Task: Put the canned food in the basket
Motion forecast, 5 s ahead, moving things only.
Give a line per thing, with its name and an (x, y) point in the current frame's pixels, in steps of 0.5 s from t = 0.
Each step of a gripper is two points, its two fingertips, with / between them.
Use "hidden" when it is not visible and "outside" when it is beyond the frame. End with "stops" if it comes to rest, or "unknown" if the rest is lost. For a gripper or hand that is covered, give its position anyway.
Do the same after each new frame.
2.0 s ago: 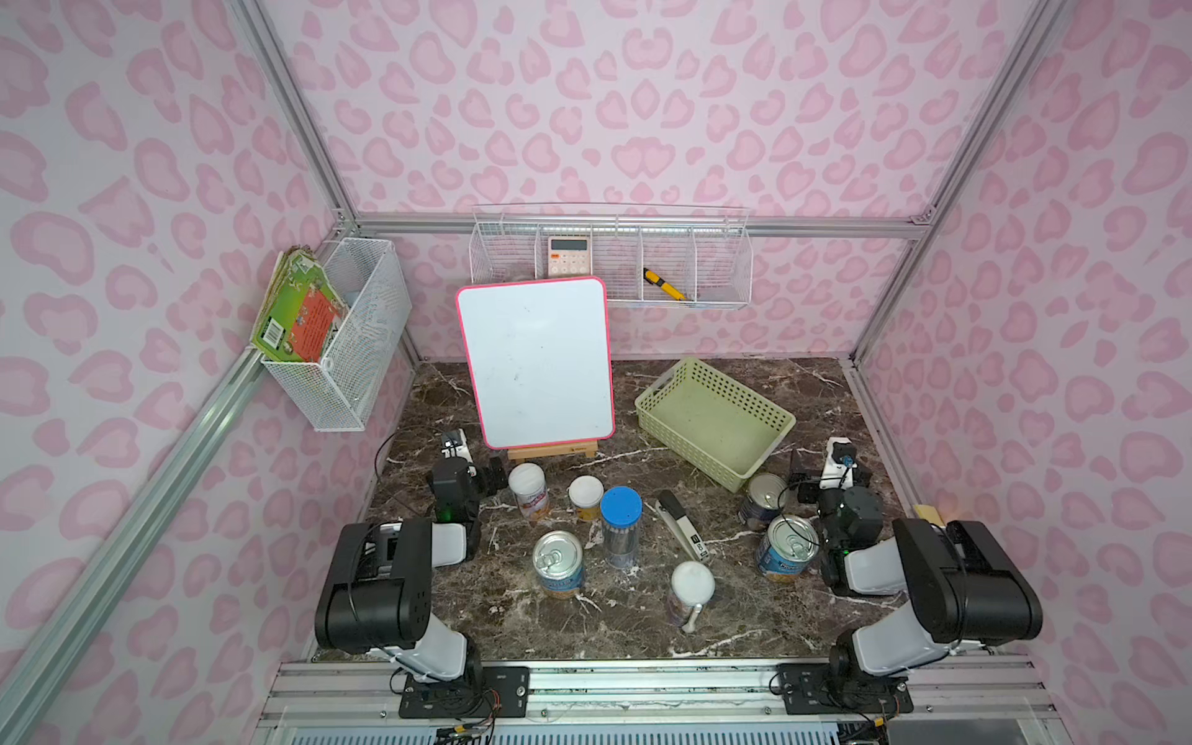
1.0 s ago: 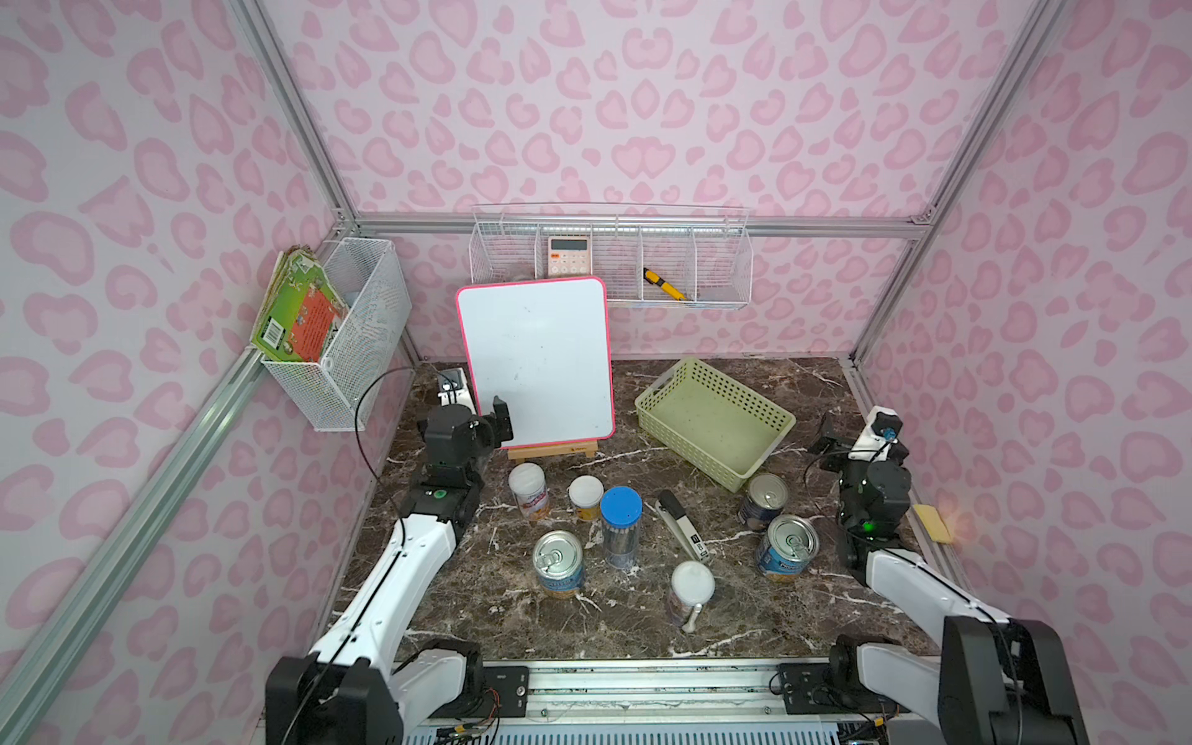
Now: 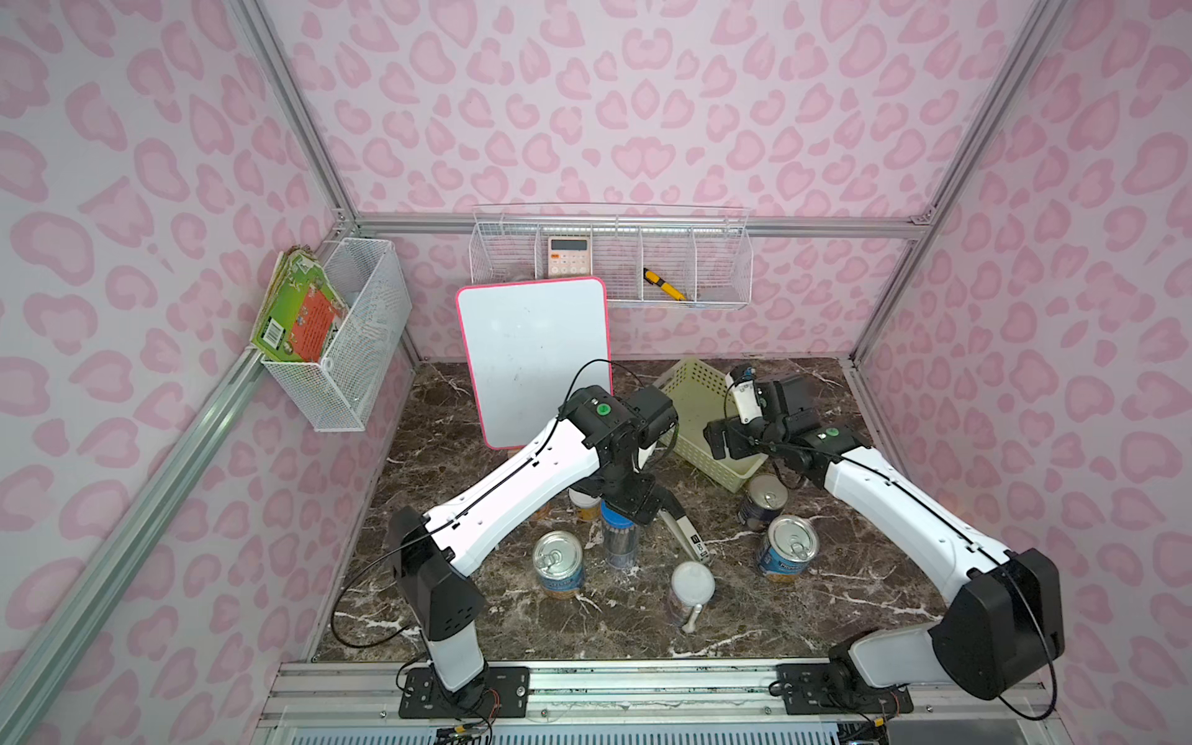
clear jar with blue lid: (620, 527) (620, 527) (617, 512) (604, 469) (553, 425) hidden hidden (412, 479) (399, 482) stops
beige and black stapler: (682, 525) (682, 525) (682, 523) (682, 501) (707, 432) (852, 409) (855, 450) (857, 475) (857, 475) (857, 475) hidden
robot's left gripper: (596, 493)/(645, 519) (595, 514)/(629, 529) (590, 504)/(625, 519) (579, 461)/(617, 476) (493, 413)/(540, 422) (381, 448)/(427, 438) (389, 484)/(425, 468) (390, 481)/(436, 458) (394, 466)/(446, 438) (396, 471)/(449, 443) (411, 474)/(465, 449)
robot's right gripper: (706, 432)/(751, 420) (672, 477)/(708, 458) (660, 517)/(683, 503) (665, 501)/(675, 495) (675, 400)/(687, 395) (865, 391)/(881, 395) (855, 452)/(869, 456) (846, 429)/(881, 442) (797, 379)/(832, 383) (770, 399)/(802, 399) (761, 402)/(787, 398)

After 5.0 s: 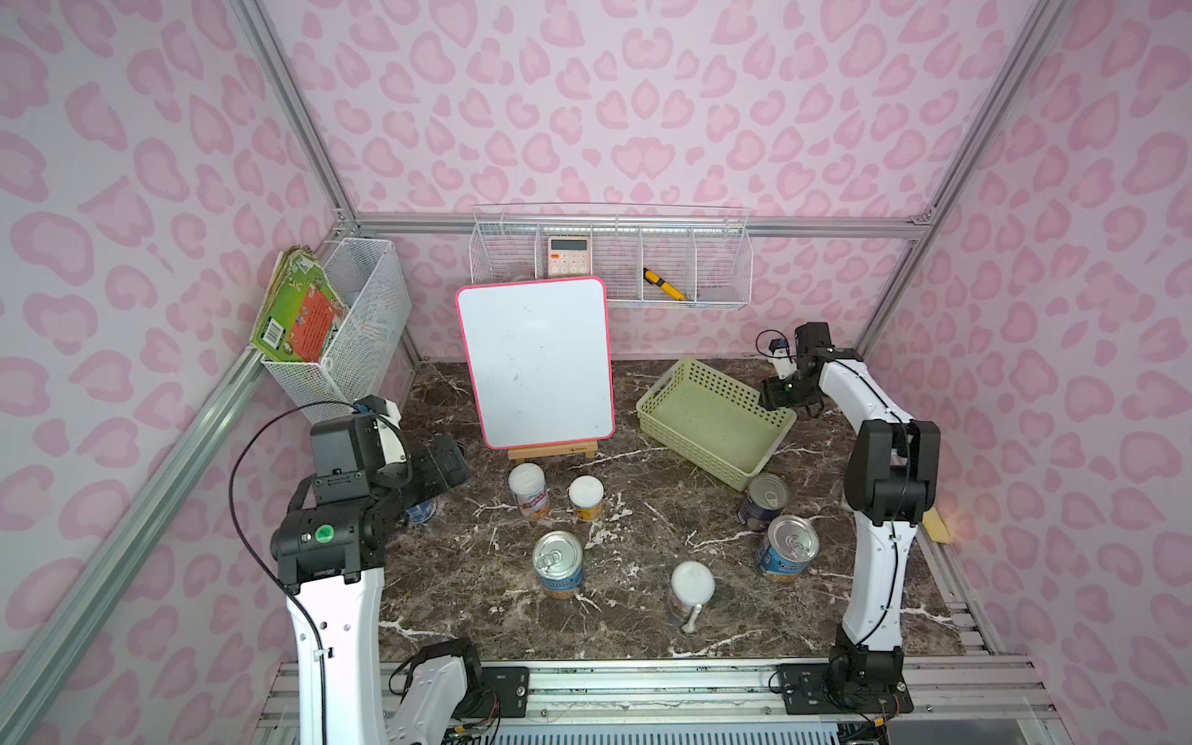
green plastic basket: (715, 423) (713, 411) (712, 407) (712, 417) (720, 421) (723, 423) (723, 423) (722, 424) (717, 440) (693, 447) (695, 447)
robot's left gripper: (411, 474)/(465, 449) (479, 476)/(528, 468) (547, 459)/(593, 465) (604, 425)/(648, 435) (630, 399)/(672, 408) (640, 388)/(682, 399) (634, 402)/(675, 414) (633, 403)/(674, 414) (623, 408)/(665, 419) stops
robot's right gripper: (761, 402)/(787, 398) (764, 404)/(774, 401) (763, 395)/(766, 394) (761, 406)/(763, 405) (770, 408)/(782, 395) (806, 350)/(831, 346) (775, 427)/(800, 439) (768, 450)/(788, 459) (775, 429)/(781, 430) (745, 442)/(755, 443) (749, 420)/(774, 422)

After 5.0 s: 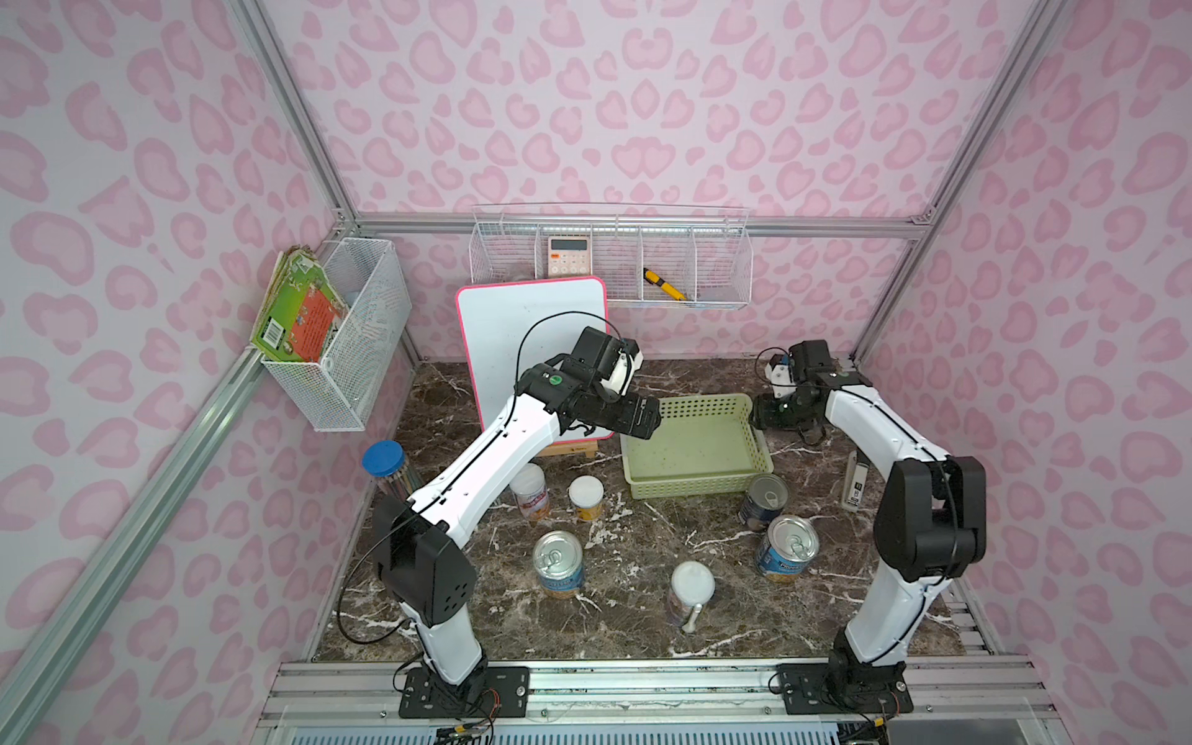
small dark can: (764, 501) (764, 501) (761, 506) (758, 510) (760, 510) (764, 441) (755, 427) (750, 437) (752, 460) stops
robot's left gripper: (614, 411)/(659, 422) (595, 445)/(641, 457) (587, 462)/(634, 473) stops
robot's right gripper: (749, 420)/(774, 422) (749, 457)/(781, 455) (743, 485)/(778, 482) (741, 516)/(780, 512) (744, 515)/(777, 512) (754, 442)/(792, 436) (738, 418)/(772, 413) (731, 444)/(763, 439) (736, 477)/(769, 474) (734, 472)/(771, 469) (731, 424)/(779, 419)

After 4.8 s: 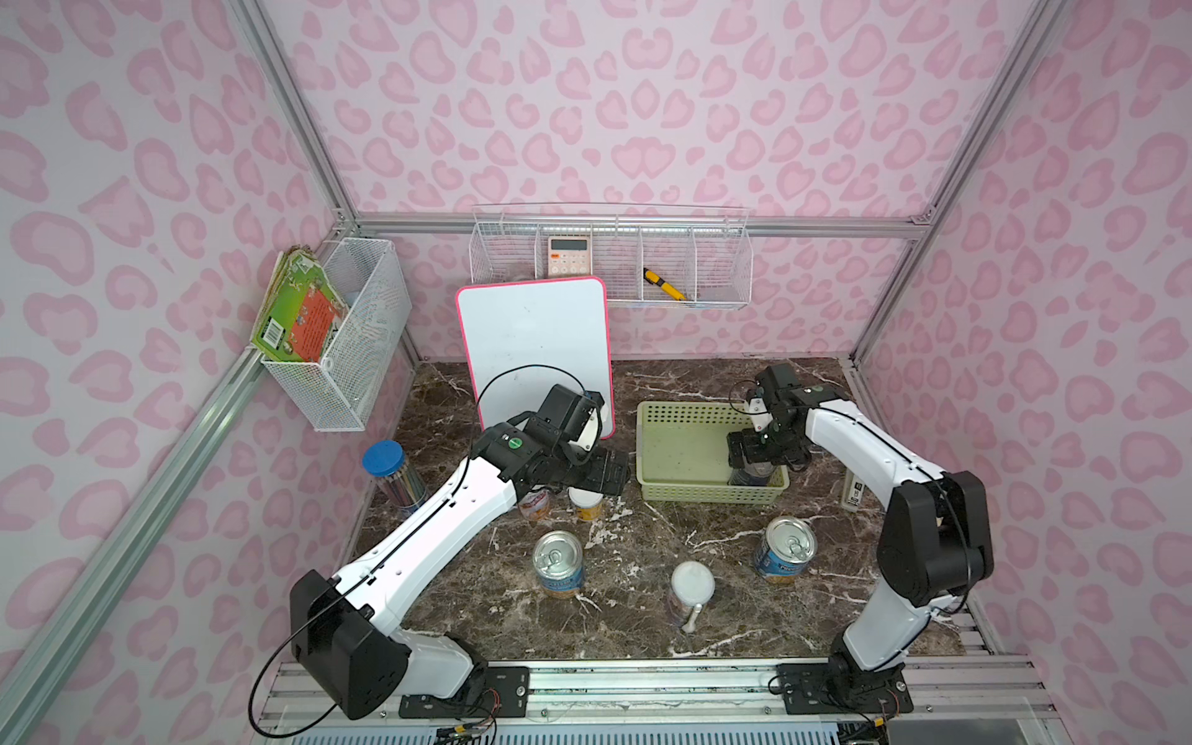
blue-labelled can: (786, 548) (786, 548) (786, 548) (786, 548) (786, 532) (783, 452) (770, 399) (759, 405) (752, 413) stops
robot's right gripper: (731, 463)/(775, 459) (759, 456)/(813, 454) (766, 551)/(821, 556) (758, 548)/(811, 555) (760, 552)/(805, 557) (771, 444)/(820, 448) (757, 394)/(799, 396) (740, 410)/(778, 411) (734, 425)/(772, 424) stops

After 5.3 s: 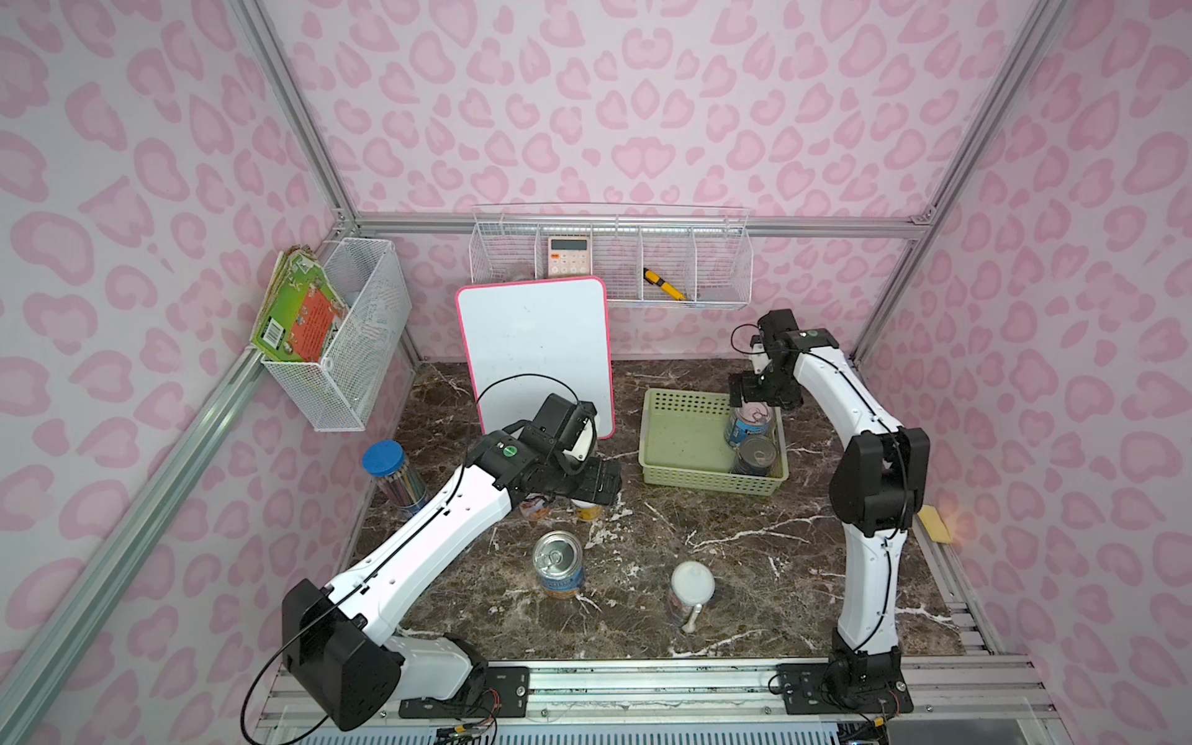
white-lidded can with spoon: (691, 592) (691, 592) (691, 592) (691, 592) (685, 544) (676, 484) (647, 417) (653, 405) (651, 410) (651, 420) (653, 430)
robot's left gripper: (572, 478)/(620, 487) (637, 513)/(680, 548) (672, 549)/(716, 588) (665, 569)/(711, 604) (670, 576)/(701, 599) (660, 495)/(694, 518) (634, 407)/(665, 423) (640, 395)/(669, 409) (635, 395)/(665, 408) (634, 417)/(664, 430) (644, 420)/(673, 433)
robot's right gripper: (733, 403)/(775, 403) (758, 391)/(808, 393) (757, 414)/(805, 414) (757, 414)/(805, 413) (755, 415)/(803, 414) (757, 413)/(805, 411) (757, 424)/(805, 422) (711, 440)/(733, 438) (682, 456)/(689, 455) (676, 493)/(685, 492) (674, 494)/(685, 493)

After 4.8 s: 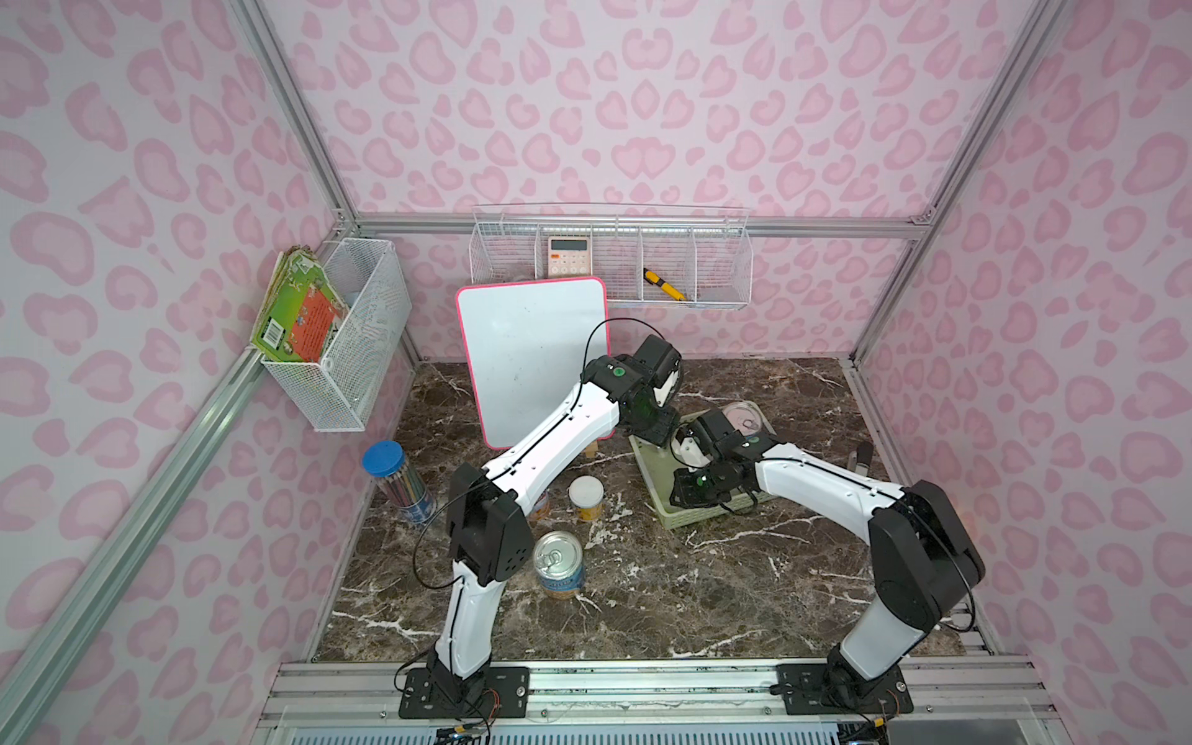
blue-labelled can: (559, 562) (559, 562) (559, 562) (559, 562) (559, 562) (559, 562) (559, 562) (559, 562) (559, 562) (592, 537) hidden
robot's left gripper: (638, 421)/(668, 434) (638, 425)/(667, 439) (638, 434)/(666, 447) (626, 415)/(668, 435) (586, 426)/(638, 448) (535, 545)/(589, 562) (531, 553)/(585, 562) (526, 564)/(579, 570) (534, 570)/(580, 576) (567, 534)/(615, 548) (637, 477)/(682, 497)
robot's right gripper: (671, 501)/(681, 500) (679, 500)/(690, 499) (676, 501)/(689, 500) (674, 501)/(690, 499) (676, 492)/(700, 488) (682, 472)/(719, 462) (690, 473)/(727, 464) (691, 477)/(729, 467) (692, 480)/(729, 470) (709, 466)/(748, 459) (791, 446)/(833, 461)

